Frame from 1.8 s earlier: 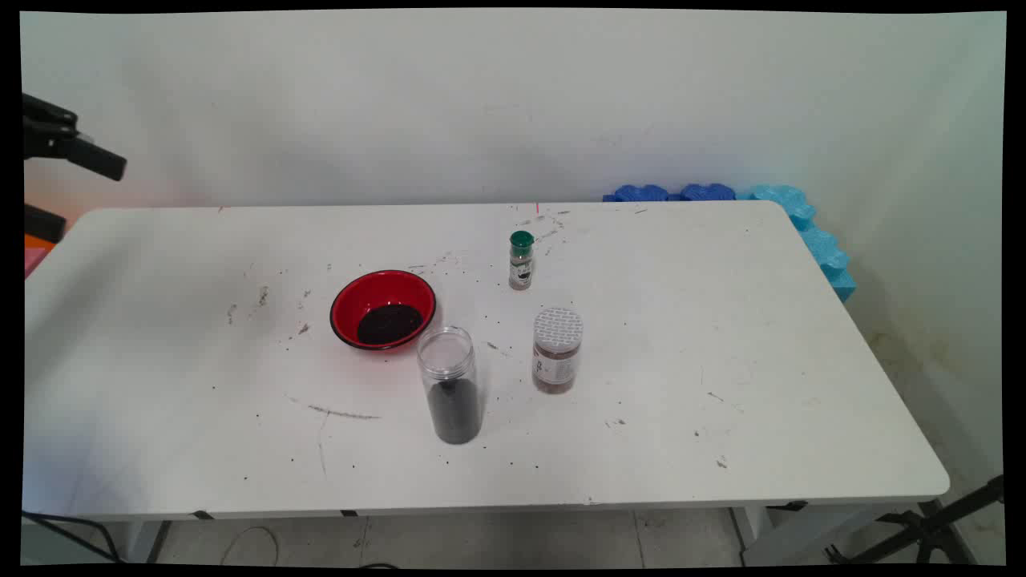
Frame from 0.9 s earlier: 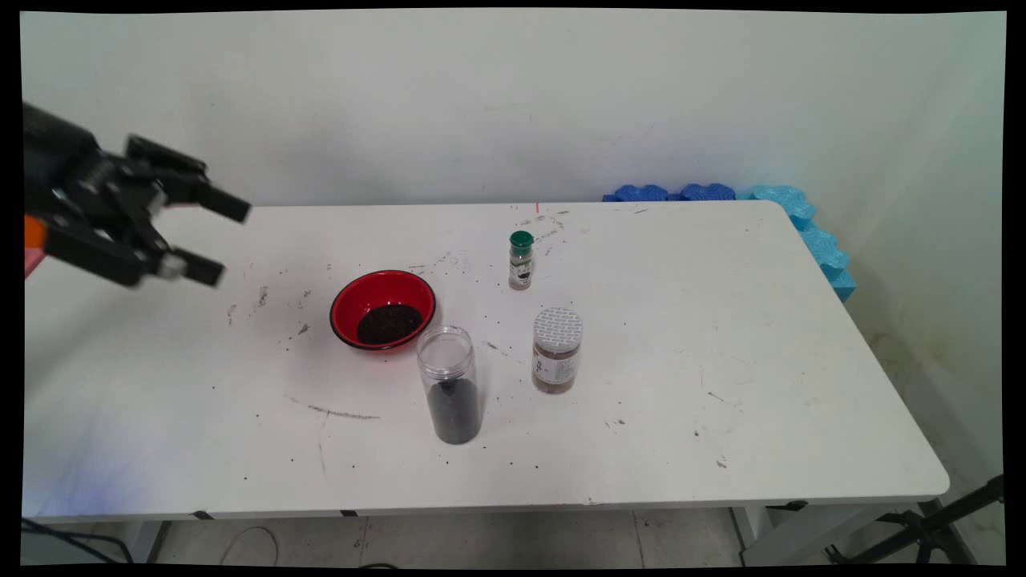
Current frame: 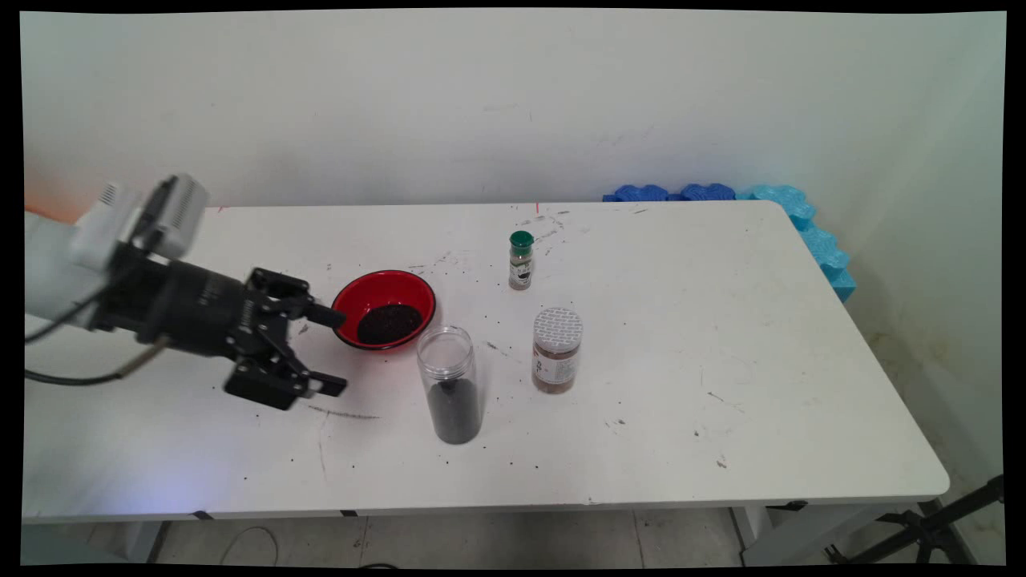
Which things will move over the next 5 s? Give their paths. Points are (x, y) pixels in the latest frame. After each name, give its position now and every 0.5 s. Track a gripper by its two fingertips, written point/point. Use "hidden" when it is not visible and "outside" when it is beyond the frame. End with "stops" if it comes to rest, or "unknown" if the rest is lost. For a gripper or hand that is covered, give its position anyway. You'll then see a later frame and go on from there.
clear jar of black seeds: (452, 386) (452, 386) (452, 386) (452, 386) (452, 386) (446, 378) (437, 369) (419, 354) (406, 341) (396, 323) (388, 305)
black two-finger gripper: (343, 388)/(341, 321) (392, 393)/(384, 328) (429, 400)/(416, 337) (449, 406)/(436, 345) (465, 402)/(452, 350) (460, 393)/(450, 345) (451, 385)/(445, 336) (434, 367)/(431, 323) (419, 348)/(417, 316) (410, 320)/(408, 301) (406, 292)/(401, 289)

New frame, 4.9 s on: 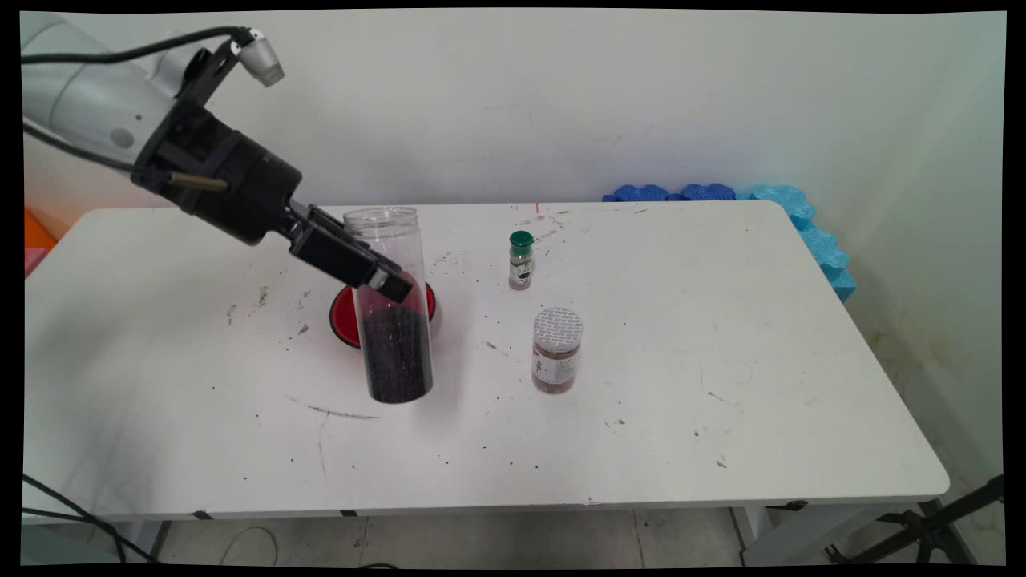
clear jar of black seeds: (390, 305) (381, 309) (372, 314) (364, 324) (361, 330) (367, 330) (375, 328) (386, 322) (397, 311) (409, 295) (420, 280)
black two-finger gripper: (407, 292)/(402, 288) (400, 291)/(392, 295) (393, 290)/(382, 301) (385, 299)/(367, 316) (382, 303)/(358, 325) (387, 298)/(357, 328) (391, 291)/(358, 329) (396, 283)/(362, 327) (404, 274)/(371, 322) (412, 260)/(383, 312) (419, 247)/(396, 302)

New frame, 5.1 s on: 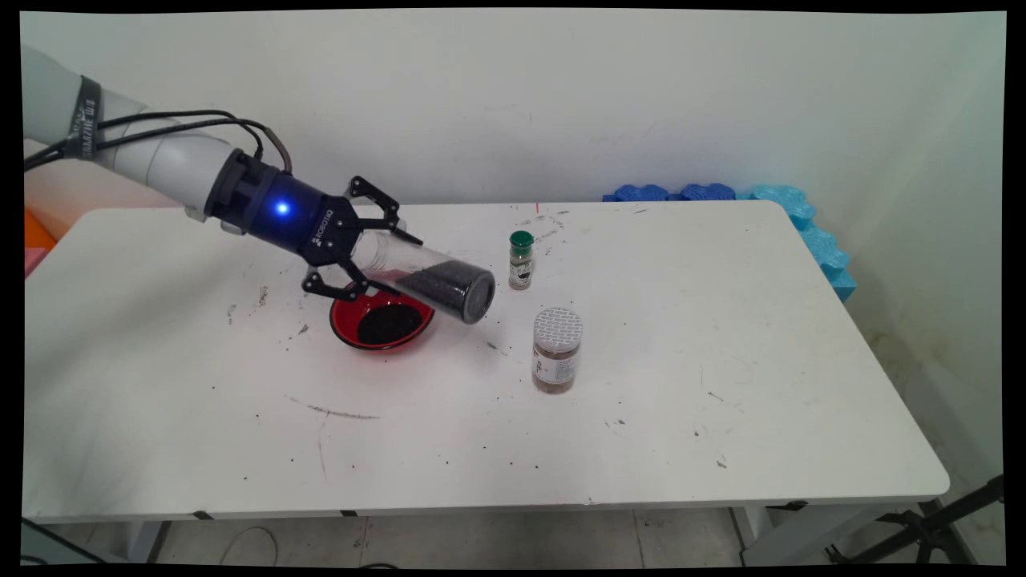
clear jar of black seeds: (423, 276) (427, 265) (431, 255) (433, 244) (431, 232) (431, 223) (432, 215) (434, 212) (436, 214) (436, 221) (435, 229)
black two-finger gripper: (422, 244)/(399, 300) (423, 234)/(403, 289) (425, 224)/(407, 279) (423, 217)/(407, 273) (422, 210)/(410, 261) (420, 204)/(410, 255) stops

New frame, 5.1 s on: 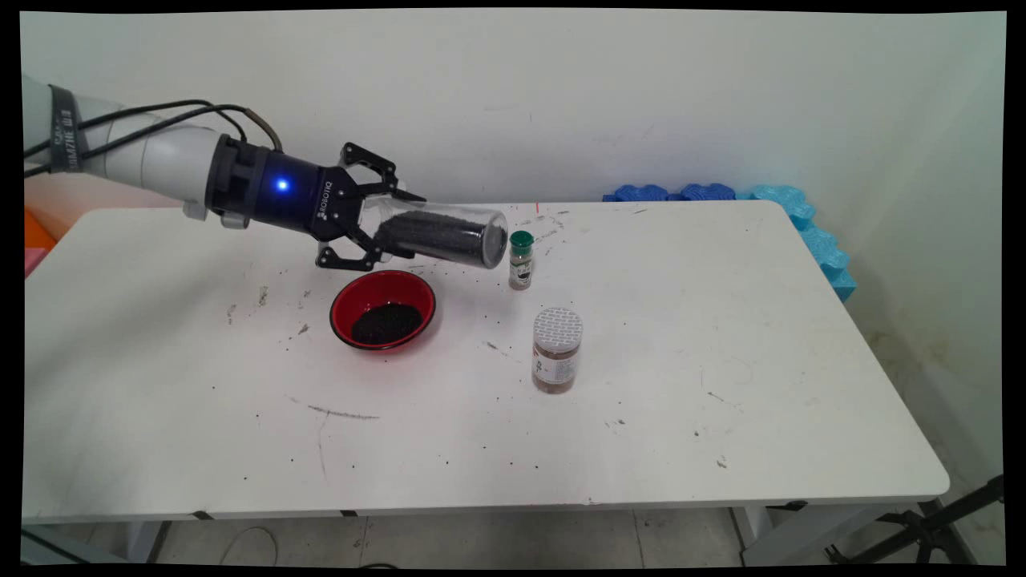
black two-finger gripper: (425, 200)/(414, 255) (426, 203)/(409, 256) (426, 205)/(405, 258) (422, 195)/(398, 244) (427, 186)/(402, 222) (431, 196)/(411, 215) (431, 215)/(421, 215) (433, 226)/(428, 207) (439, 228)/(435, 199) (443, 238)/(439, 205) (441, 260)/(439, 221)

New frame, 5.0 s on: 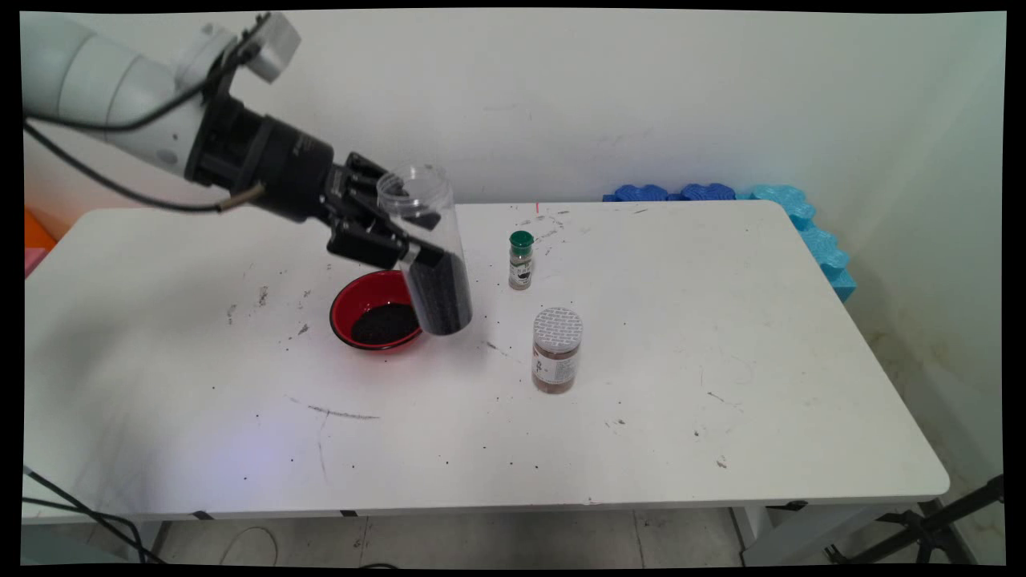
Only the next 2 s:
clear jar of black seeds: (428, 250) (423, 293) (418, 337) (413, 353) (408, 370)
black two-finger gripper: (441, 260)/(439, 221) (432, 306)/(432, 264) (425, 353)/(425, 309) (420, 371)/(420, 324) (414, 390)/(414, 339)

